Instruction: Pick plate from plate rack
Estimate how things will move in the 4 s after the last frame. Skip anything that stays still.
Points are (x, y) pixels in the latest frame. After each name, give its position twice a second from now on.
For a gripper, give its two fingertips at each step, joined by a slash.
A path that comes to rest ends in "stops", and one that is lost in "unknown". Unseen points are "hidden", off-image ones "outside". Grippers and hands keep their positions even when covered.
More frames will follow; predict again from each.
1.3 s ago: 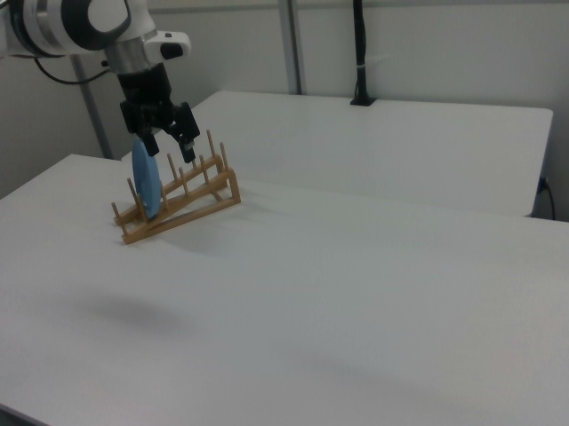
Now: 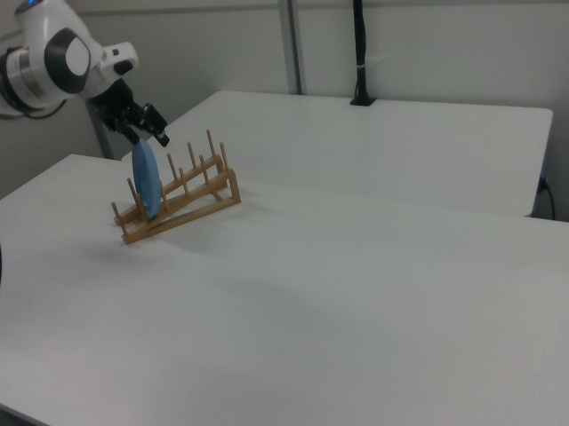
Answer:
blue plate: (147, 177) (147, 177) (147, 177) (148, 172) (151, 161) (154, 150) (159, 193) (175, 268) (188, 309)
gripper: (165, 144)/(138, 142) (161, 153)/(144, 154) (158, 149)/(142, 150) (155, 161)/(140, 163) (152, 166)/(150, 167) (157, 132)/(155, 132) (188, 181)/(187, 181) (219, 283)/(217, 283) (250, 290)/(231, 291)

